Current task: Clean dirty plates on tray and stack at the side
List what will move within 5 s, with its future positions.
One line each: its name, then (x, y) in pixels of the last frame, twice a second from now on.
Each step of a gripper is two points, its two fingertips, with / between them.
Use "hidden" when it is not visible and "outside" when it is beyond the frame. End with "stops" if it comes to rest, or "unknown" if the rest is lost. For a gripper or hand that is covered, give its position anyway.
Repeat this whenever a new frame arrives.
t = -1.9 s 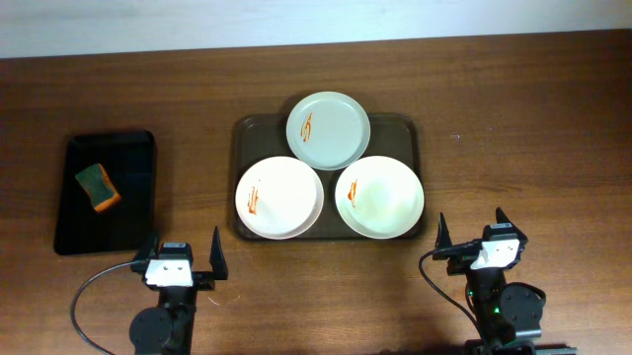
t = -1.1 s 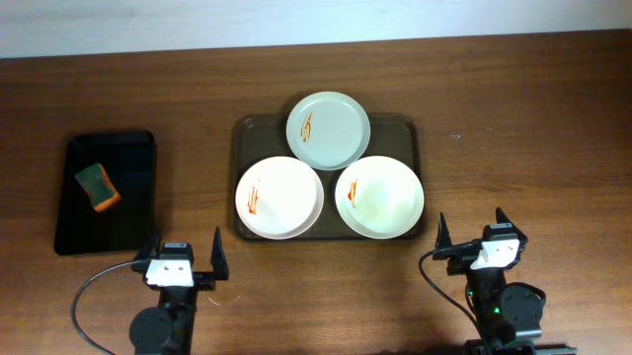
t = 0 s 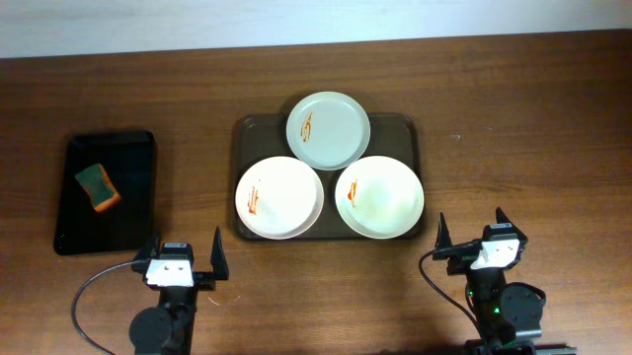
green and orange sponge: (98, 187) (98, 187) (98, 188) (101, 189) hidden (113, 211) (107, 208) (99, 185) (101, 176) (82, 154) (48, 116)
robot's left gripper: (162, 227)/(217, 228) (201, 214)/(255, 244) (61, 143)/(114, 128) (99, 206)/(133, 190) (111, 204)/(111, 204) (101, 227)/(135, 208) (102, 198)/(111, 193) (107, 210)/(119, 203) (80, 118)/(80, 118) (69, 127)/(69, 127) (100, 178)/(100, 178)

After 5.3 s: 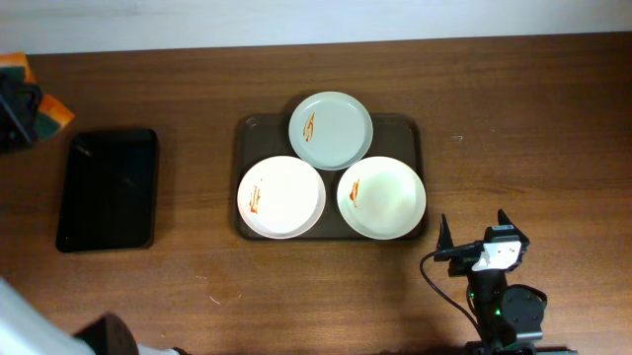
green and orange sponge: (35, 97) (244, 162) hidden hidden hidden hidden hidden (285, 188) hidden hidden hidden
pale pink plate: (280, 197) (280, 197) (280, 197) (280, 197) (280, 197) (280, 197) (282, 197) (282, 197) (286, 197) (291, 196) (327, 176)
robot's left gripper: (38, 89)/(38, 89) (286, 166)/(286, 166) (303, 191)/(303, 191) (293, 186)/(293, 186) (275, 190)/(275, 190) (272, 190)/(272, 190) (275, 187)/(289, 185) (280, 183)/(286, 182) (247, 195)/(247, 195) (283, 190)/(283, 190) (252, 169)/(252, 169)
robot's right gripper: (447, 220)/(501, 217) (447, 220)/(501, 217) (447, 220)/(501, 217) (419, 215)/(465, 199) (319, 168)/(344, 168) (317, 184)/(333, 181) (318, 191)/(323, 190) (319, 192)/(324, 191) (319, 193)/(324, 192) (334, 190)/(335, 190) (334, 182)/(335, 182)

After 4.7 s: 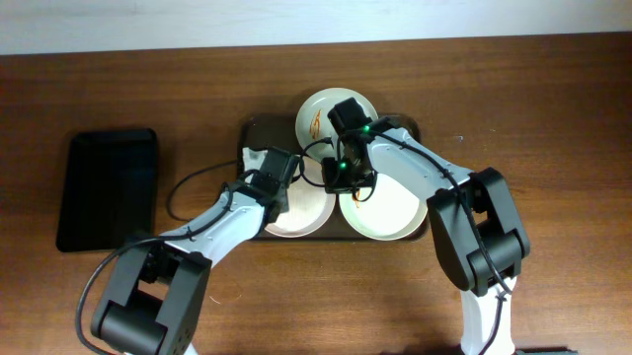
pale pink plate: (293, 196) (350, 162) (407, 127) (469, 126) (434, 65) (406, 146) (473, 134) (490, 145) stops
pale blue-grey plate: (338, 126) (338, 126) (338, 126) (338, 126) (338, 126) (338, 126) (338, 126) (338, 126) (315, 144) (287, 186) (288, 183)
robot's left gripper: (259, 195)/(259, 195) (240, 179)/(240, 179) (262, 184)/(262, 184) (262, 183)/(262, 183) (262, 183)/(262, 183) (262, 183)/(262, 183) (262, 183)/(262, 183) stops
robot's right gripper: (334, 191)/(334, 191) (366, 137)/(366, 137) (405, 92)/(405, 92) (515, 142)/(516, 143) (463, 66)/(464, 66) (440, 138)/(440, 137) (524, 127)/(524, 127) (437, 120)/(466, 133) (371, 136)/(371, 137) (328, 183)/(328, 183) (326, 174)/(332, 171)

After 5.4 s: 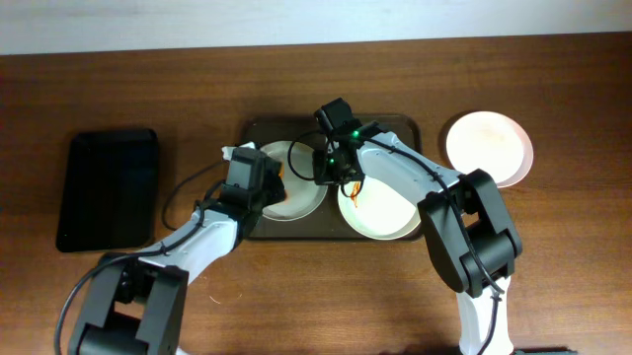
green and orange sponge: (275, 182) (277, 179) (279, 177) (253, 170) (271, 192) (271, 192) (271, 192) (271, 192) (271, 192) (271, 192) (285, 183)
pale blue-grey plate: (288, 180) (288, 180) (288, 179) (299, 177) (357, 77) (440, 122) (491, 149) stops
pale cream-green plate: (382, 197) (382, 197) (382, 197) (382, 197) (382, 197) (382, 197) (382, 197) (382, 197) (332, 197) (325, 190) (315, 195)
robot's left gripper: (272, 179)/(272, 179) (267, 180)/(267, 180) (277, 167)/(277, 167) (244, 167)/(244, 167) (267, 188)/(267, 188) (267, 188)/(267, 188) (268, 188)/(268, 188) (268, 188)/(268, 188) (268, 188)/(268, 188) (268, 188)/(268, 188) (275, 171)/(275, 171)
robot's right gripper: (327, 178)/(327, 178) (328, 179)/(328, 179) (330, 179)/(330, 179) (345, 171)/(345, 171) (388, 63)/(388, 63) (555, 153)/(556, 153) (419, 165)/(439, 170) (392, 177)/(416, 169) (368, 179)/(387, 180) (366, 201)/(368, 201) (354, 189)/(354, 189)

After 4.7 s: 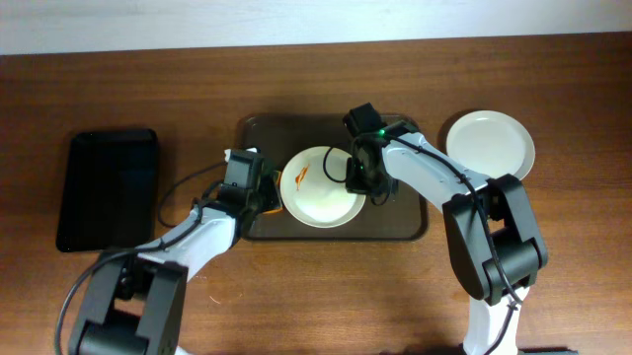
green and orange sponge: (271, 192) (292, 182) (305, 190) (307, 181) (295, 173) (274, 172) (258, 180) (263, 180) (268, 180) (232, 169) (157, 171)
pale cream-green plate: (323, 186) (312, 196) (311, 190) (310, 194) (309, 196) (310, 197) (328, 194) (390, 176) (453, 158) (491, 147) (492, 147)
robot's left gripper: (267, 188)/(267, 188) (296, 180)/(296, 180) (297, 184)/(297, 184) (302, 157)/(302, 157) (255, 174)/(255, 174) (288, 181)/(288, 181) (250, 177)/(250, 177) (268, 178)/(268, 178) (268, 178)/(268, 178) (268, 177)/(268, 177) (114, 185)/(114, 185)
robot's right gripper: (366, 191)/(367, 191) (352, 190)/(352, 190) (352, 190)/(352, 190) (351, 192)/(351, 192) (348, 194)/(348, 194) (349, 194)/(349, 194) (378, 182)/(378, 182) (413, 82)/(414, 82) (561, 113)/(561, 113) (473, 139)/(507, 162) (330, 172)/(378, 166)

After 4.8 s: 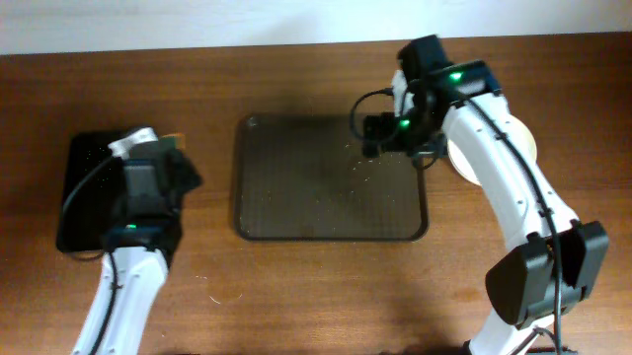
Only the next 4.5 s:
green and orange sponge: (174, 153) (131, 197) hidden hidden hidden hidden hidden (127, 195) stops
robot's left gripper: (173, 159)/(173, 159) (101, 208)/(131, 171) (114, 201)/(144, 164) (114, 201)/(145, 164) (114, 202)/(145, 165) (114, 202)/(145, 165) (123, 220)/(153, 182) (184, 222)/(235, 229) (166, 226)/(221, 229) (164, 227)/(219, 229)
robot's right gripper: (368, 152)/(415, 154) (335, 189)/(384, 180) (388, 260)/(443, 241) (409, 242)/(458, 232) (431, 222)/(479, 214) (442, 221)/(495, 216) stops

